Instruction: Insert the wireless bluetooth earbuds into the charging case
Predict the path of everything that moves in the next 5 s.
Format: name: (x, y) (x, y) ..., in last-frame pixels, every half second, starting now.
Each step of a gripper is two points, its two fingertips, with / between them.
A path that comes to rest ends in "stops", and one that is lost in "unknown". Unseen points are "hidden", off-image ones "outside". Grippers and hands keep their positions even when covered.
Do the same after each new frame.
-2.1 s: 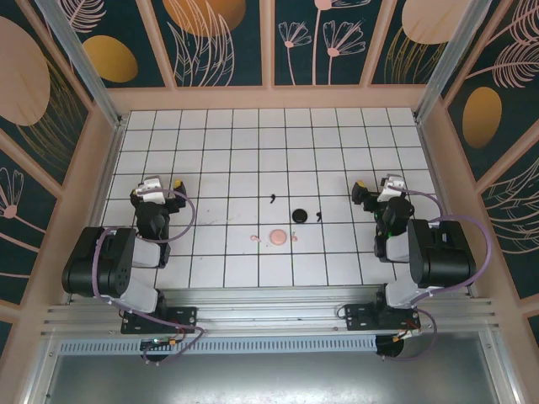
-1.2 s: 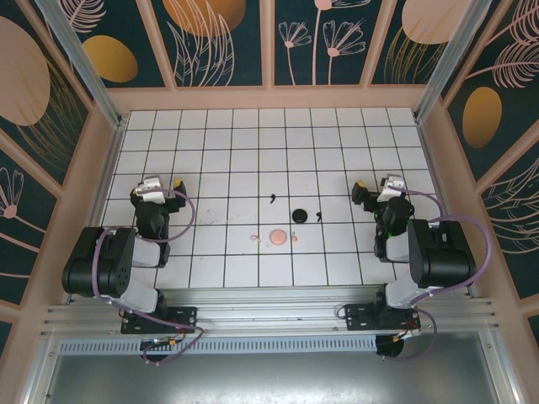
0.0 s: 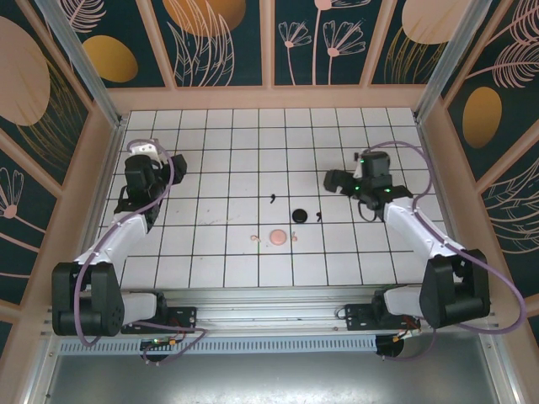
black round charging case: (300, 216) (300, 216) (300, 216) (299, 216) (299, 216) (297, 211) (295, 204) (291, 191) (281, 184) stops
robot's left gripper: (162, 161)/(179, 157) (190, 186)/(204, 183) (195, 187)/(208, 184) (196, 189)/(210, 186) (196, 190)/(209, 186) (199, 184)/(211, 181) (215, 168)/(224, 167) (230, 161)/(237, 163) (255, 180)/(262, 188) (266, 180)/(272, 190) (271, 178)/(275, 187)
robot's right gripper: (330, 179)/(357, 186) (301, 190)/(320, 193) (292, 209)/(311, 210) (289, 212)/(307, 213) (291, 215)/(307, 215) (295, 216)/(309, 217) (289, 198)/(301, 200) (286, 184)/(296, 183) (277, 177)/(286, 179) stops

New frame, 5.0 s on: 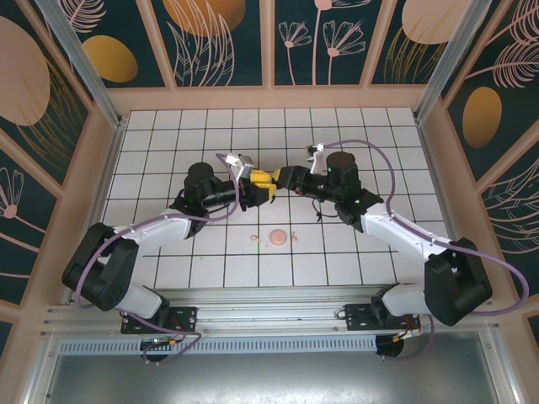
black round charging case: (280, 182) (281, 181) (281, 181) (282, 181) (284, 181) (286, 183) (287, 186) (287, 188) (287, 189) (282, 191) (281, 194)
robot's left gripper: (271, 178)/(276, 187) (275, 180)/(279, 188) (275, 179)/(279, 186) (276, 180)/(278, 184) (280, 183)/(281, 186) (282, 187)/(282, 191) (282, 188)/(282, 191) (283, 189)/(282, 192) (281, 180)/(283, 193) (277, 187)/(278, 201) (277, 193)/(277, 198)
robot's right gripper: (276, 174)/(283, 177) (277, 174)/(284, 177) (277, 174)/(283, 177) (276, 174)/(283, 177) (289, 165)/(301, 165) (304, 187)/(309, 171) (298, 196)/(298, 180) (291, 195)/(291, 187) (294, 194)/(294, 189) (288, 196)/(289, 192) (285, 199)/(285, 193)

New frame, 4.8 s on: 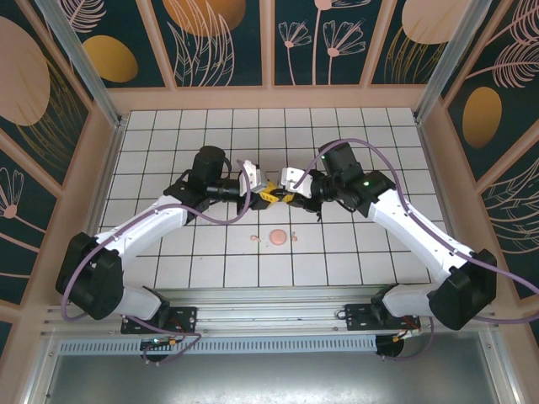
black round charging case: (280, 193) (283, 195) (284, 190) (284, 187) (284, 185) (285, 180) (283, 189) (281, 192) (282, 191) (284, 192) (281, 195)
robot's left gripper: (277, 192)/(277, 199) (280, 194)/(280, 198) (282, 187)/(281, 191) (281, 186)/(281, 191) (281, 186)/(281, 191) (282, 182)/(282, 195) (278, 186)/(279, 200) (277, 192)/(277, 199) (278, 192)/(278, 197) (279, 193)/(279, 198) (279, 199)/(279, 203)
robot's right gripper: (285, 198)/(285, 193) (303, 202)/(307, 187) (300, 200)/(304, 183) (292, 200)/(294, 184) (289, 197)/(290, 186) (290, 188)/(290, 185) (293, 194)/(293, 190) (287, 196)/(288, 193) (289, 196)/(290, 186) (293, 183)/(295, 172) (305, 173)/(311, 167)

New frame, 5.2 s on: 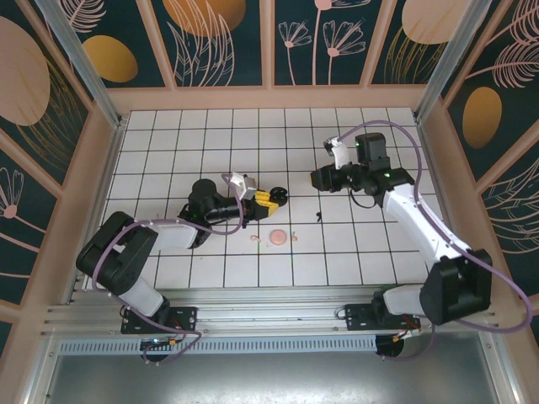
robot's right gripper: (310, 177)/(317, 174) (318, 199)/(325, 202) (317, 213)/(324, 216) (314, 209)/(320, 211) (317, 206)/(323, 209) (317, 210)/(322, 212) (316, 211)/(323, 214) (317, 212)/(322, 214) (317, 212)/(322, 214) (319, 206)/(324, 207) (314, 186)/(319, 187)

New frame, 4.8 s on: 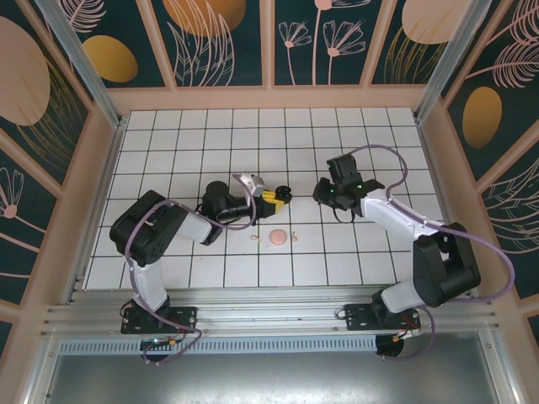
black round charging case: (283, 194) (287, 188) (289, 185) (289, 182) (289, 180) (290, 178) (290, 177) (290, 177) (266, 174) (240, 171) (215, 168)
robot's left gripper: (280, 199)/(281, 202) (285, 193)/(287, 195) (287, 190)/(288, 192) (287, 188)/(288, 191) (288, 184)/(289, 187) (288, 183)/(289, 186) (288, 182)/(290, 184) (288, 183)/(290, 186) (270, 182)/(272, 184) (228, 166)/(231, 167) (202, 169)/(205, 168)
robot's right gripper: (318, 194)/(323, 195) (308, 177)/(313, 178) (296, 174)/(301, 175) (294, 170)/(299, 171) (293, 169)/(298, 170) (294, 171)/(299, 171) (290, 174)/(295, 173) (287, 177)/(294, 176) (284, 177)/(292, 177) (263, 173)/(272, 167) (250, 186)/(249, 175)

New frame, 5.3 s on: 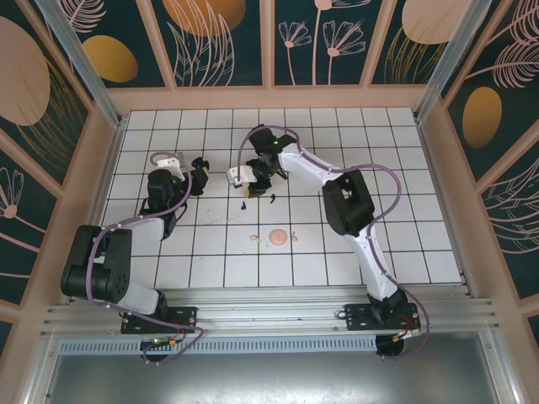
black round charging case: (200, 166) (200, 168) (200, 168) (201, 169) (202, 169) (205, 168) (211, 166) (217, 164) (222, 165) stops
black earbud: (243, 205) (243, 205) (241, 205) (241, 205) hidden hidden hidden (316, 232) stops
robot's left gripper: (201, 171)/(204, 170) (201, 173)/(204, 172) (201, 173)/(204, 173) (201, 174)/(204, 173) (202, 176)/(205, 175) (205, 172)/(208, 172) (212, 174)/(215, 173) (217, 170)/(220, 170) (222, 171)/(225, 170) stops
robot's right gripper: (247, 195)/(242, 184) (241, 209)/(235, 199) (243, 210)/(239, 202) (244, 206)/(243, 203) (261, 215)/(260, 212) (302, 217)/(302, 214) (317, 234)/(316, 230) (305, 220)/(307, 210) (305, 212)/(314, 214) (313, 232)/(320, 240) (316, 228)/(323, 236)

